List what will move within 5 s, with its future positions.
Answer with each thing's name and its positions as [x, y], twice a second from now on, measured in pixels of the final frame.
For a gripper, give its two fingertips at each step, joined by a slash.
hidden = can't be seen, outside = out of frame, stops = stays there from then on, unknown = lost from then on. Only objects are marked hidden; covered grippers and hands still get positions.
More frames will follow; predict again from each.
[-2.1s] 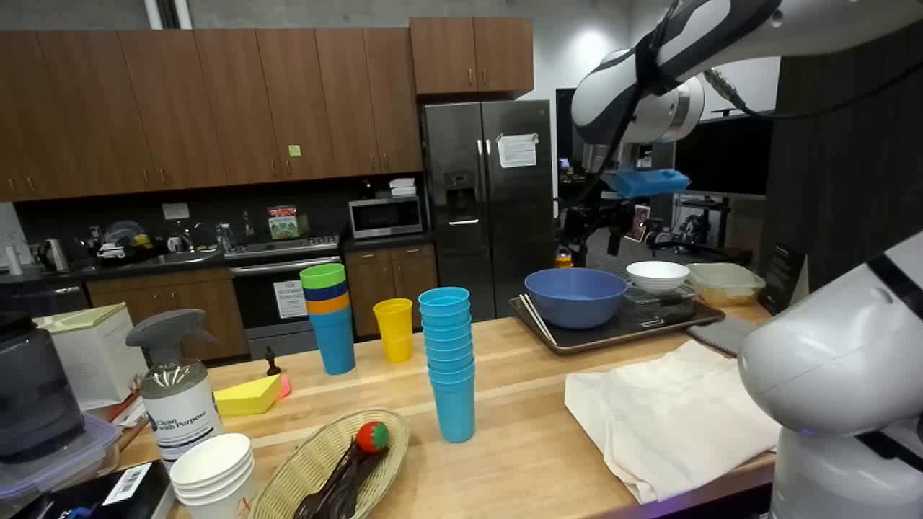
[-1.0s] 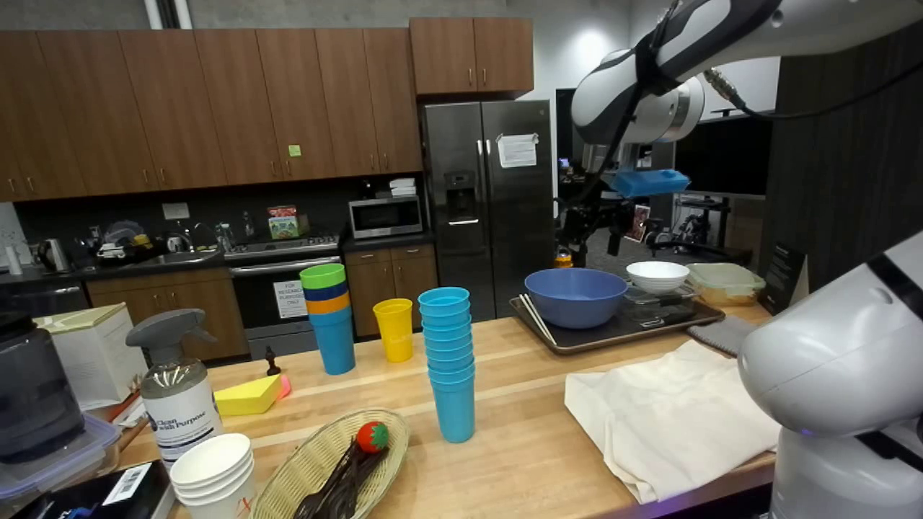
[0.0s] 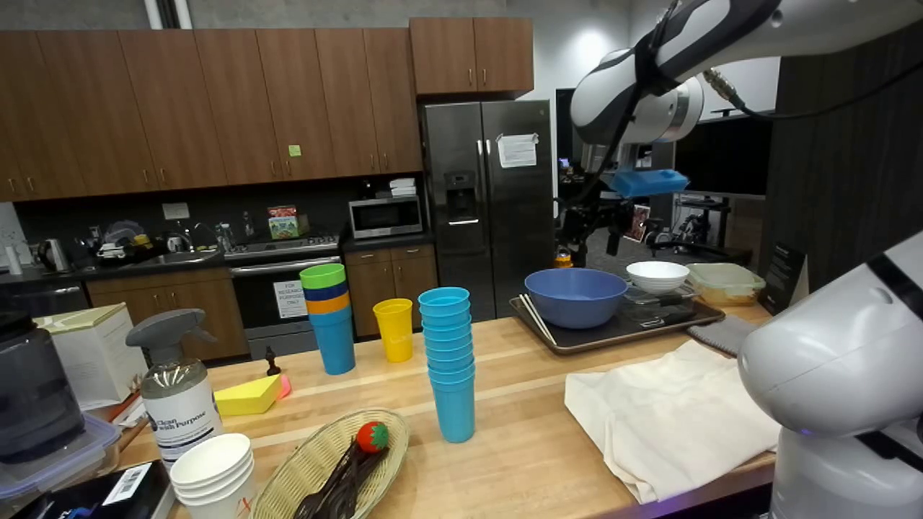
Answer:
gripper: [609, 257]/[576, 264] [611, 265]/[577, 270] [624, 271]/[587, 274] [624, 270]/[587, 273] [624, 271]/[586, 274] [622, 280]/[581, 278] [619, 277]/[576, 275] stops

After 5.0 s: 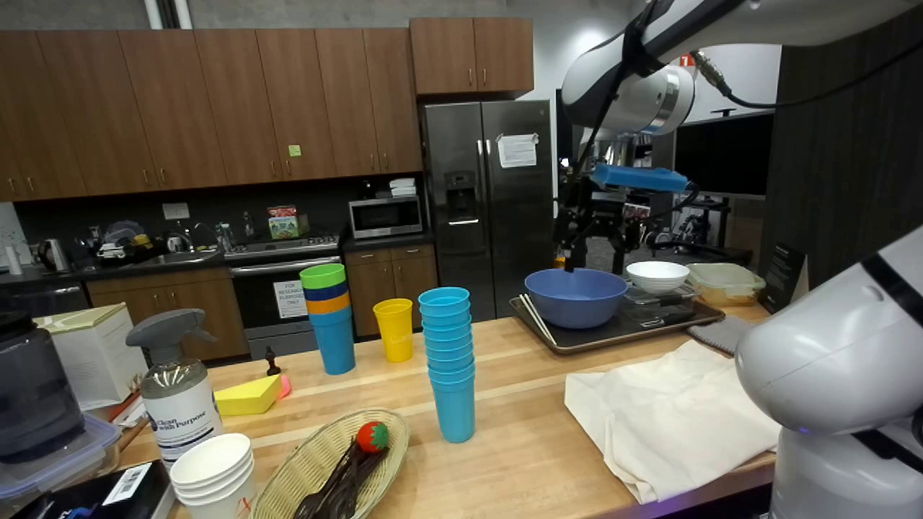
gripper: [615, 277]/[571, 275] [624, 266]/[582, 274] [615, 256]/[575, 267] [616, 259]/[576, 269] [616, 259]/[576, 270] [608, 255]/[569, 265] [597, 248]/[561, 259] [597, 262]/[559, 269] [604, 270]/[563, 276] [610, 272]/[573, 282] [614, 272]/[576, 281]

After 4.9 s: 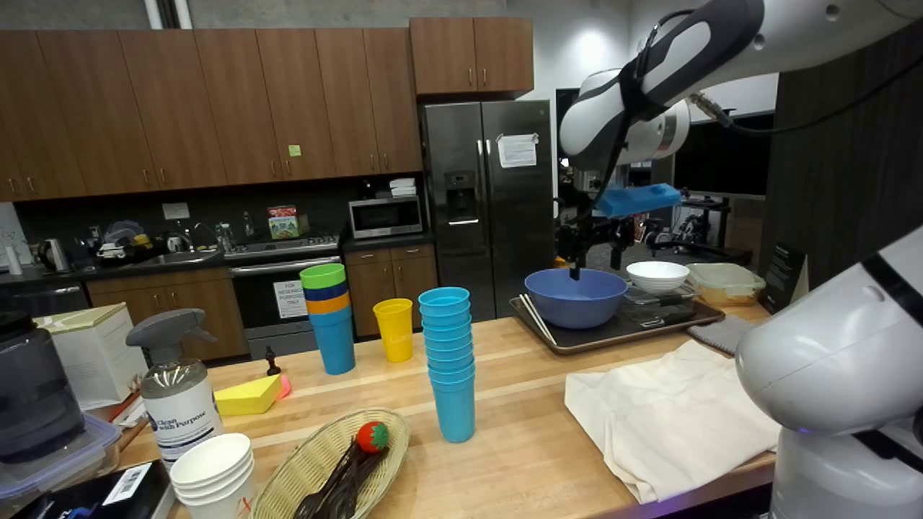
gripper: [613, 271]/[576, 281] [614, 272]/[573, 279] [607, 266]/[567, 273] [596, 262]/[565, 271] [593, 263]/[564, 271] [593, 263]/[564, 271] [593, 263]/[564, 271] [592, 264]/[563, 271] [585, 274]/[554, 275] [567, 277]/[538, 269] [561, 275]/[541, 263]

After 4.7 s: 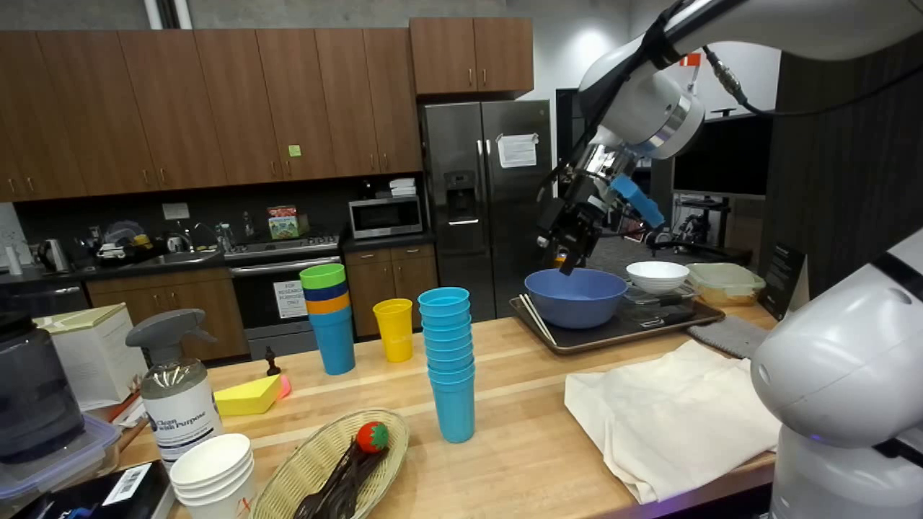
gripper: [562, 276]/[537, 264] [567, 278]/[550, 266] [591, 282]/[567, 275] [596, 279]/[563, 275] [596, 278]/[562, 274] [598, 280]/[563, 276] [614, 287]/[575, 280] stops

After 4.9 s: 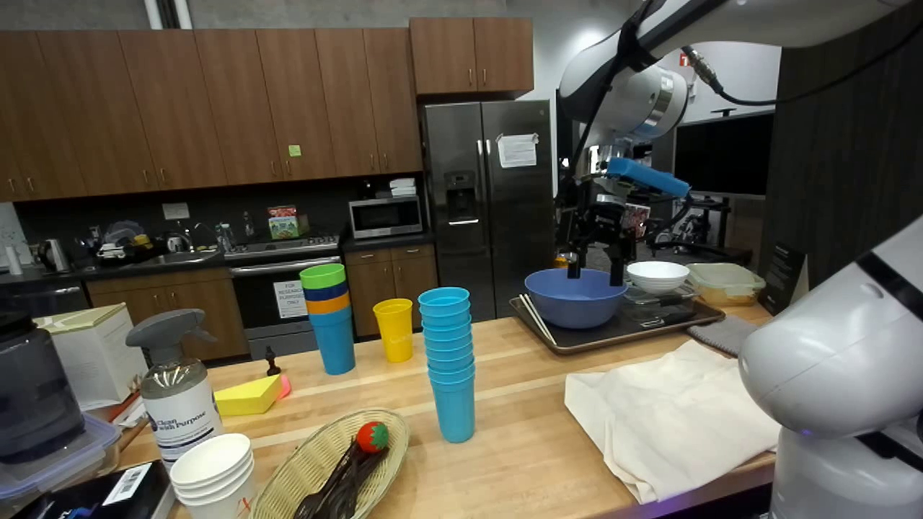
gripper: [614, 289]/[575, 282] [614, 289]/[575, 282] [602, 296]/[563, 287] [570, 315]/[528, 302] [589, 299]/[542, 292] [664, 272]/[616, 267] [662, 271]/[614, 267] [662, 271]/[614, 267] [662, 271]/[614, 267] [662, 271]/[614, 267] [667, 284]/[618, 280]

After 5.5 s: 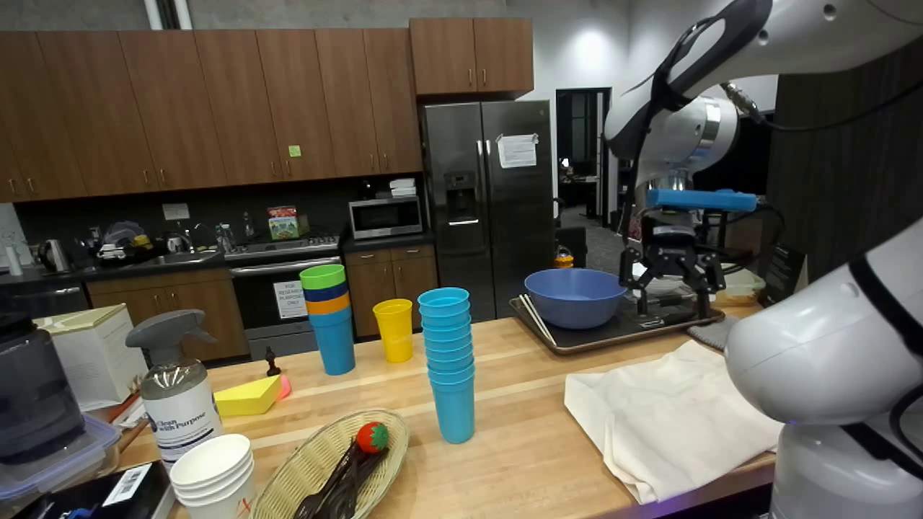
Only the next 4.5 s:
gripper: [703, 323]/[646, 319] [714, 365]/[653, 360] stops

